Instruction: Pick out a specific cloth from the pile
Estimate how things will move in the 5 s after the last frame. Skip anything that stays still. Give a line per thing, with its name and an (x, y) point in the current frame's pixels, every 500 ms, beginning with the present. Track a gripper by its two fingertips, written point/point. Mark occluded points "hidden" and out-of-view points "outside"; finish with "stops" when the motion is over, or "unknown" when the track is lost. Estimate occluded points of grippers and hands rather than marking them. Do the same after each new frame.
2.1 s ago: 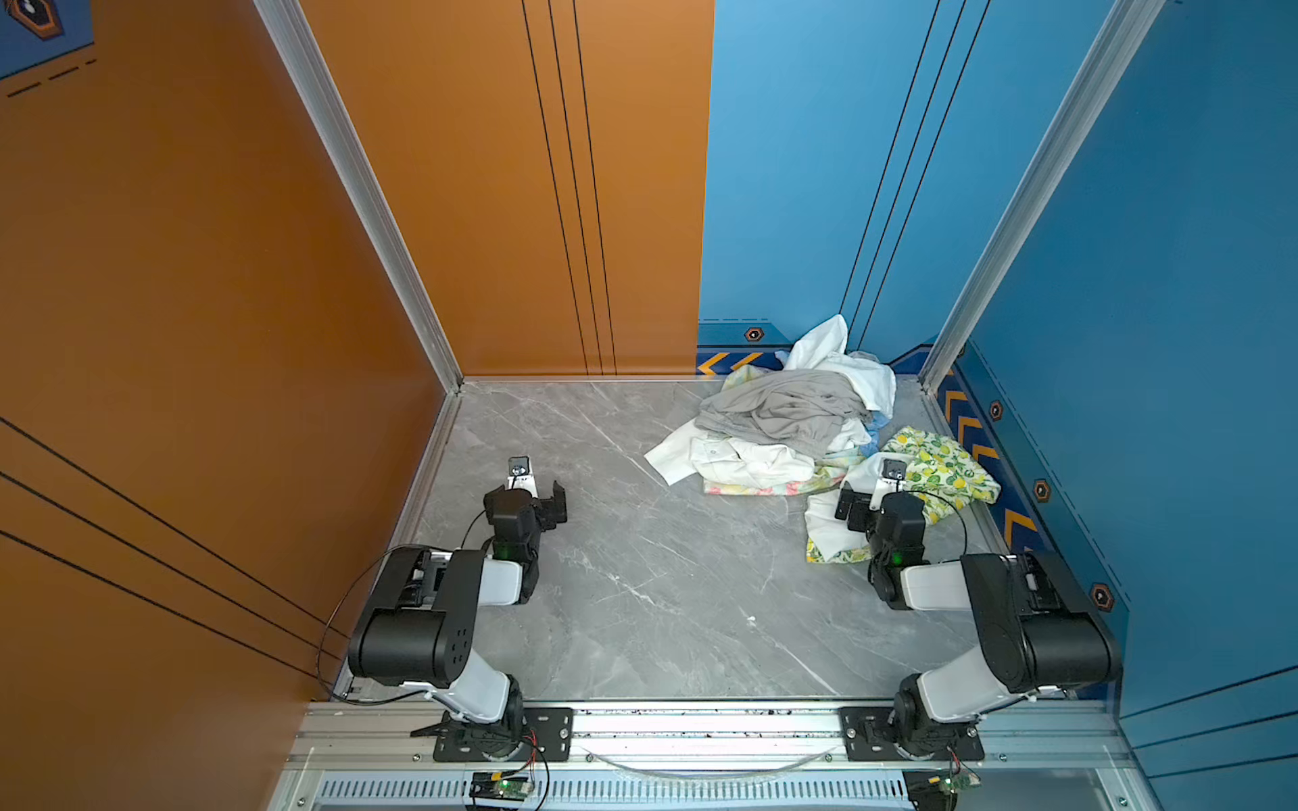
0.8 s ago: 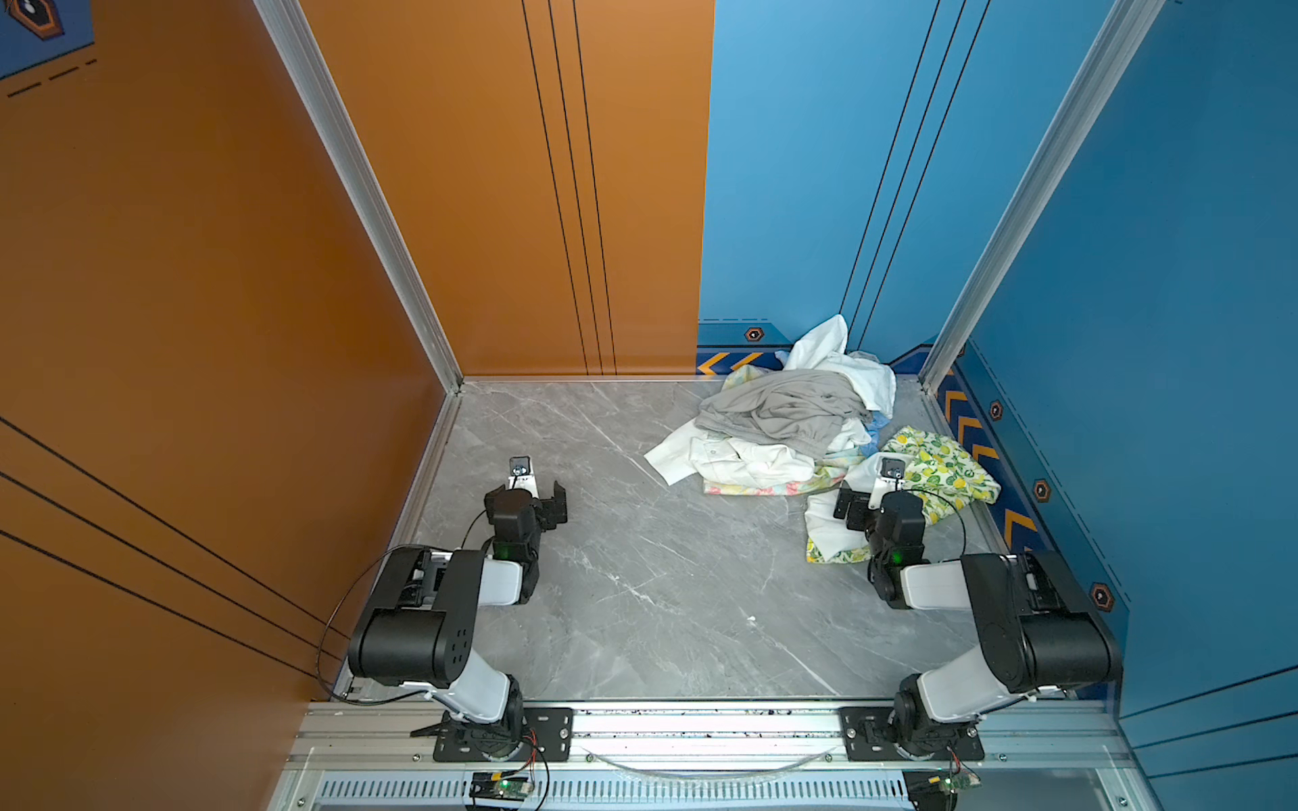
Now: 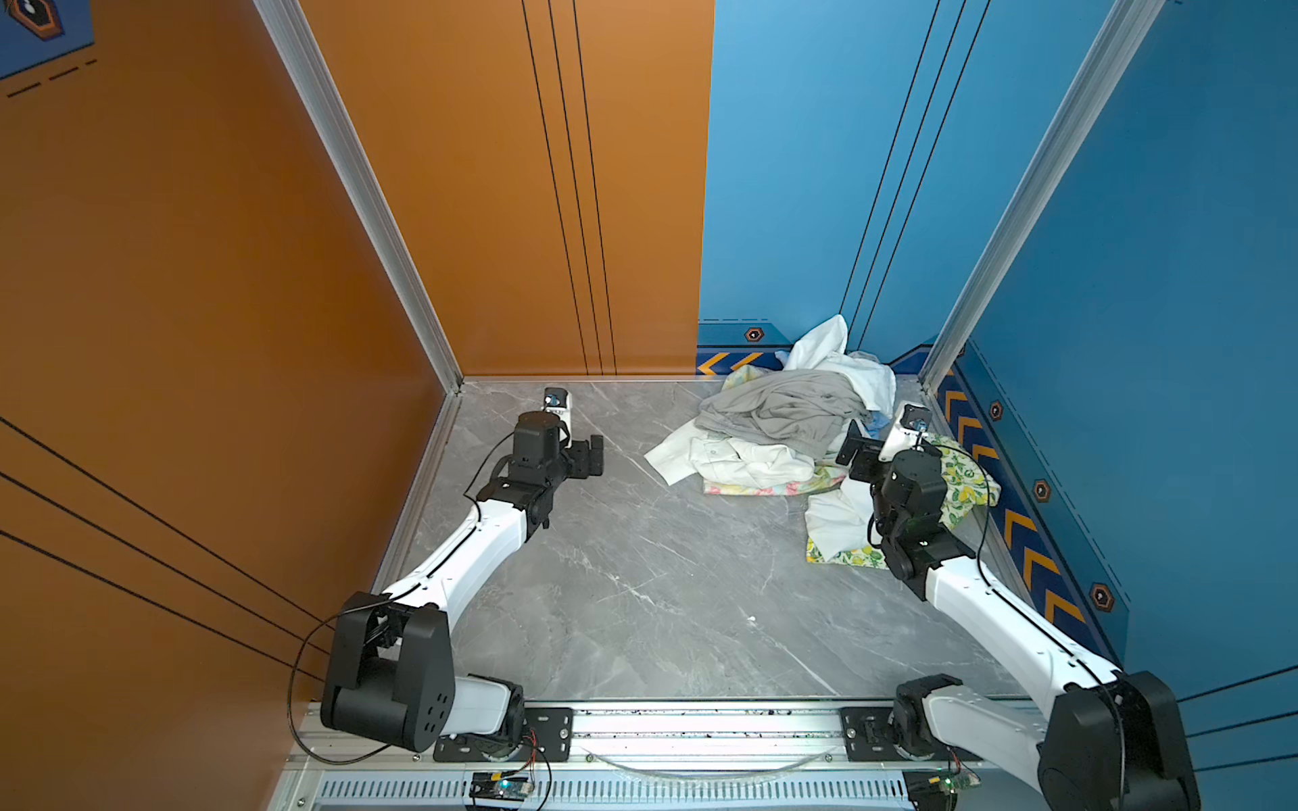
white cloth: (781, 420) (781, 419) (783, 416) (784, 409) (788, 397) (795, 381) (799, 379) (802, 391) (781, 378) (750, 349) (714, 324)
grey cloth: (785, 408) (785, 407) (785, 403) (787, 402) (788, 401) (787, 401) (793, 403) (797, 403) (791, 403) (771, 405) (736, 408)
robot's left gripper: (552, 437)/(602, 440) (629, 465)/(672, 478) (607, 462)/(652, 469) (596, 461)/(641, 464) (597, 461)/(643, 464) (662, 449)/(706, 463) (743, 426)/(783, 447) (779, 385)/(780, 385) (791, 265)/(792, 266) (755, 267)/(756, 267) (708, 200)/(709, 200)
robot's right gripper: (852, 424)/(909, 435) (748, 459)/(792, 450) (726, 478)/(759, 469) (728, 468)/(729, 468) (761, 326)/(762, 326) (776, 246)/(778, 246) (792, 270)/(793, 270) (835, 329)/(836, 330) (811, 386)/(822, 388) (754, 397)/(793, 389) (747, 393)/(788, 388)

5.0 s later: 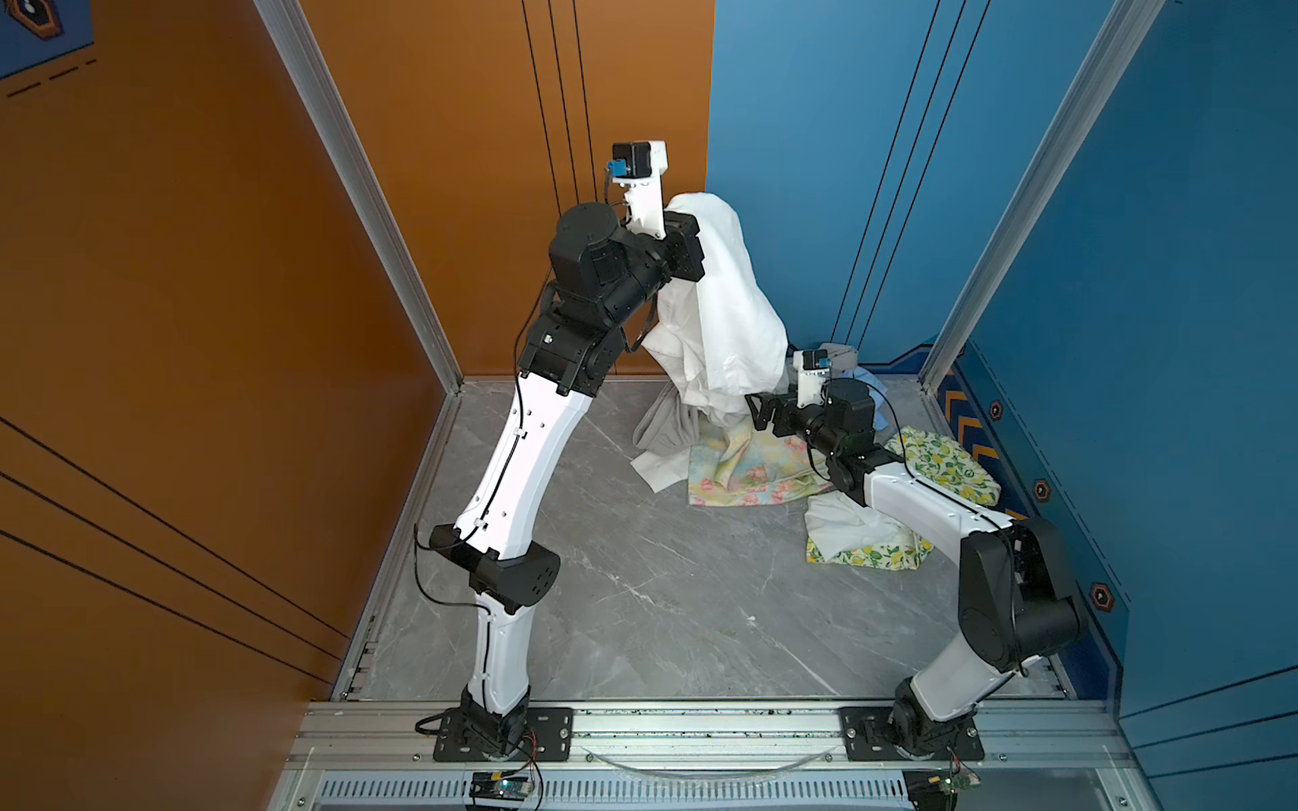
white cloth: (714, 324) (711, 331) (713, 340) (712, 349) (715, 349) (747, 320) (736, 361) (734, 379) (716, 403) (714, 393) (710, 393)
grey cloth: (736, 408) (726, 412) (726, 412) (724, 412) stops
robot's left gripper: (708, 200)/(709, 200) (720, 192)/(721, 192) (744, 221)/(746, 221) (726, 243)/(727, 243) (676, 291)/(677, 291) (681, 341)/(712, 349) (643, 422)/(681, 435) (648, 399)/(682, 426) (703, 366)/(739, 397) (681, 328)/(725, 352) (713, 323)/(716, 325)
robot's right gripper: (747, 393)/(788, 388) (727, 407)/(763, 396) (700, 423)/(736, 400) (727, 364)/(728, 363) (771, 258)/(772, 258) (757, 221)/(758, 221) (763, 241)/(764, 241) (749, 263)/(750, 263) (708, 304)/(709, 304) (707, 326)/(708, 325) (701, 339)/(702, 339)

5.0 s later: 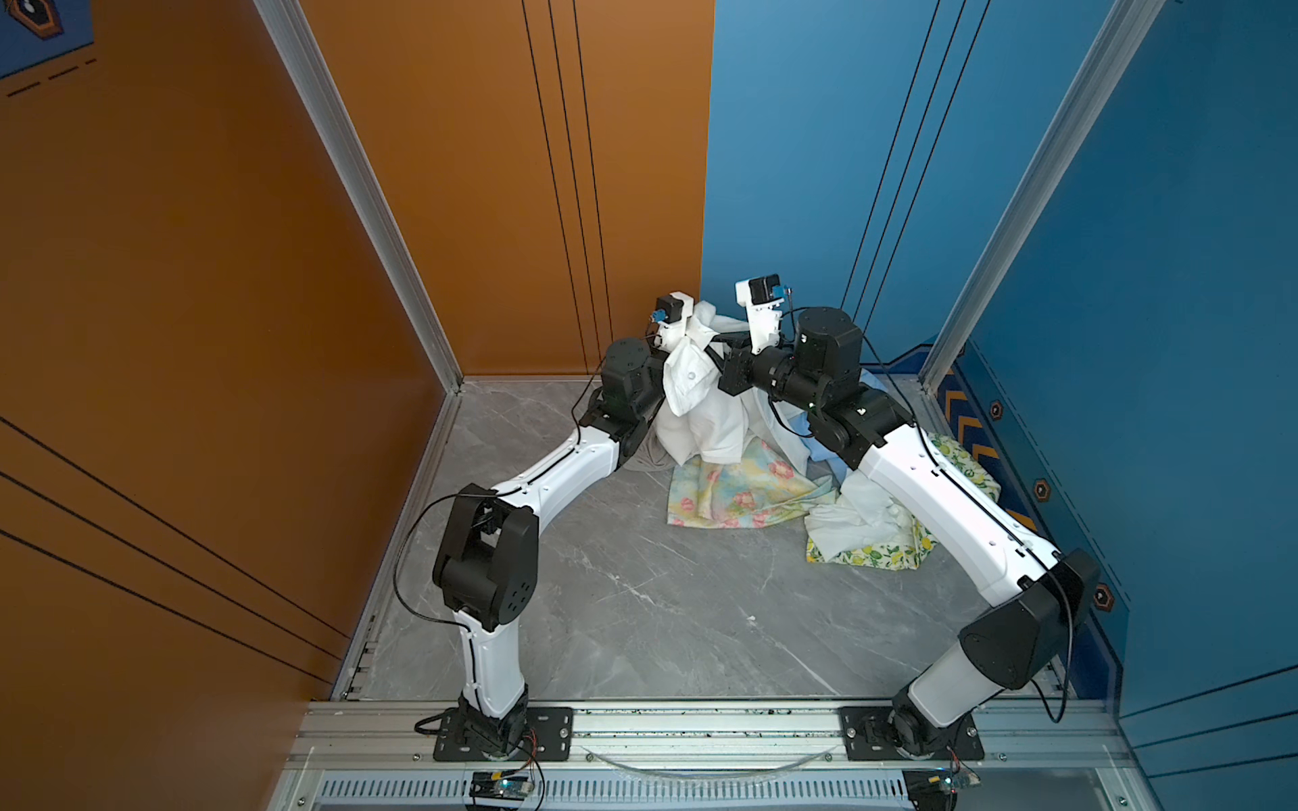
white cloth: (710, 393) (677, 339) (572, 343) (482, 374) (457, 423) (477, 457) (491, 481) (502, 513) (513, 520) stops
robot's left gripper: (713, 323)/(716, 324) (645, 265)/(649, 266) (522, 248)/(526, 248) (413, 268)/(418, 267) (375, 339)/(380, 337) (423, 362)/(427, 360) (422, 445)/(425, 442) (445, 505)/(447, 502) (476, 506)/(479, 505) (496, 507)/(500, 507) (499, 513)/(504, 513)
robot's right gripper: (701, 340)/(702, 340) (696, 365)/(729, 352) (697, 392)/(732, 377) (688, 399)/(723, 382) (666, 412)/(699, 396) (671, 421)/(703, 407) (675, 431)/(706, 419) (676, 433)/(706, 422) (695, 450)/(726, 439) (715, 450)/(748, 441) (724, 446)/(757, 437)

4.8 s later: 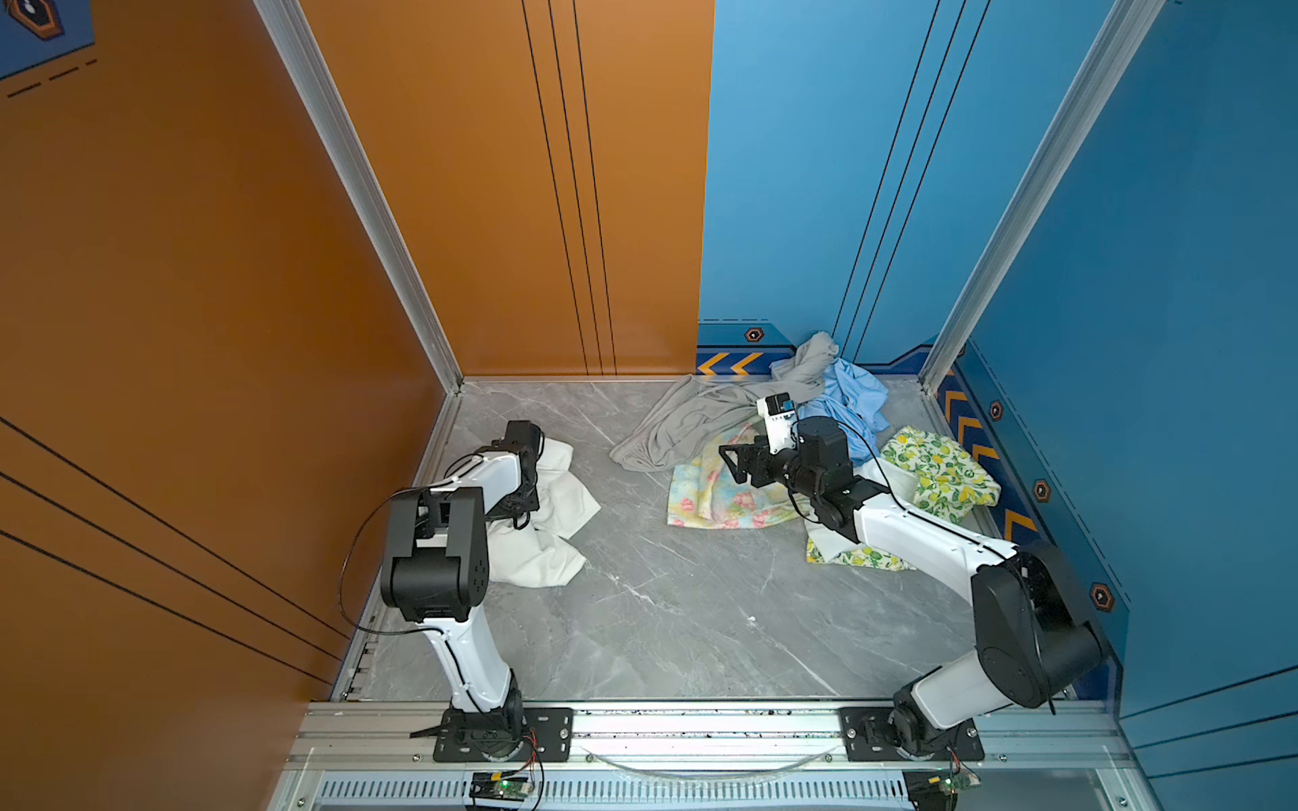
white cloth: (521, 519) (521, 518) (522, 517) (528, 517) (530, 520) (529, 521) (527, 521) (513, 521) (508, 523) (499, 535) (507, 537)
robot's left gripper: (499, 513)/(502, 513) (485, 509)/(516, 504) (480, 483)/(532, 477) (500, 503)/(548, 504) (515, 502)/(560, 518) (530, 495)/(572, 518) (528, 491)/(571, 512) (463, 456)/(518, 451) (452, 457)/(505, 440) (449, 464)/(500, 443) (460, 486)/(511, 468)
robot's right gripper: (721, 449)/(754, 440) (725, 442)/(759, 432) (727, 437)/(764, 427) (728, 436)/(765, 425) (655, 483)/(685, 462) (594, 496)/(612, 475) (583, 469)/(591, 461) (555, 489)/(566, 481) (533, 520)/(548, 506) (513, 575)/(531, 547) (591, 494)/(624, 462)

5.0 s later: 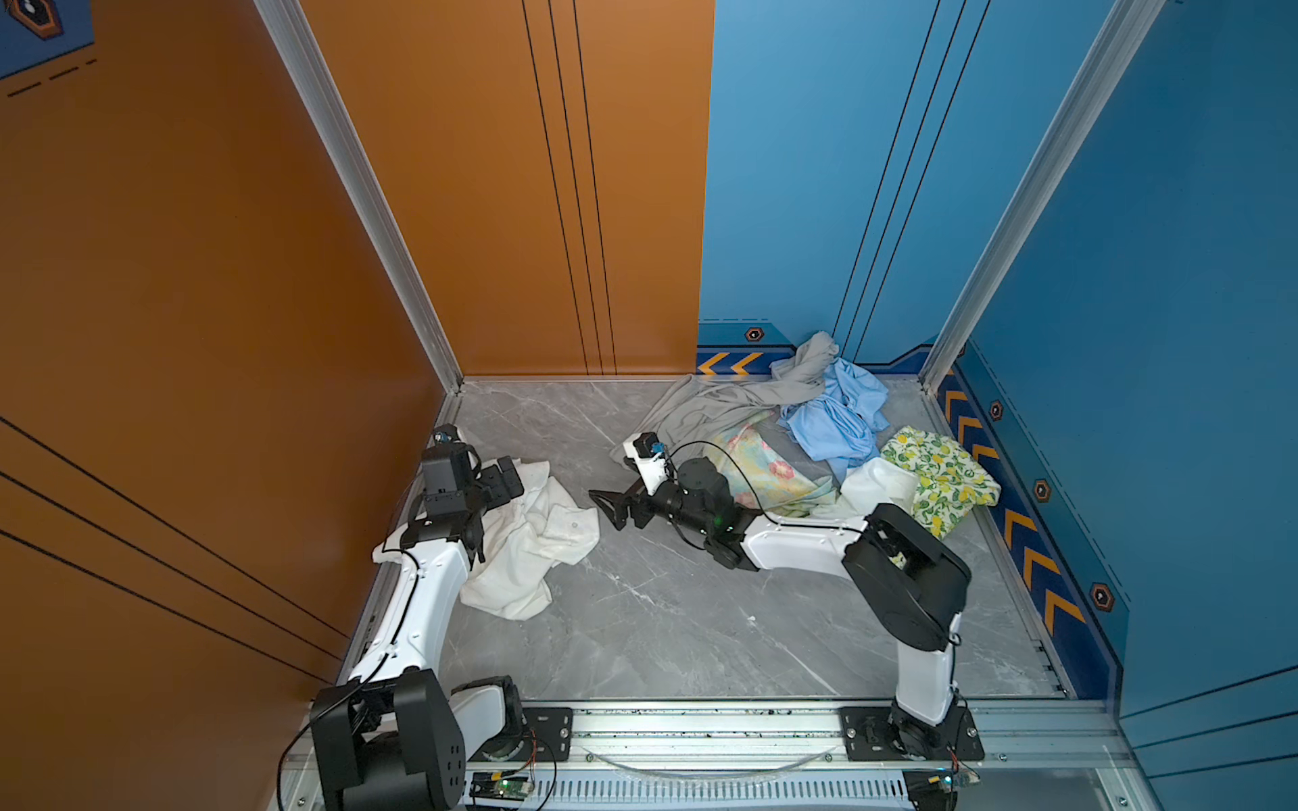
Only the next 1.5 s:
robot's left gripper: (460, 486)/(511, 468) (488, 503)/(537, 493) (510, 497)/(559, 494) (504, 492)/(553, 488)
robot's right gripper: (591, 494)/(624, 462) (805, 479)/(860, 470) (865, 496)/(919, 506) (846, 479)/(896, 485)

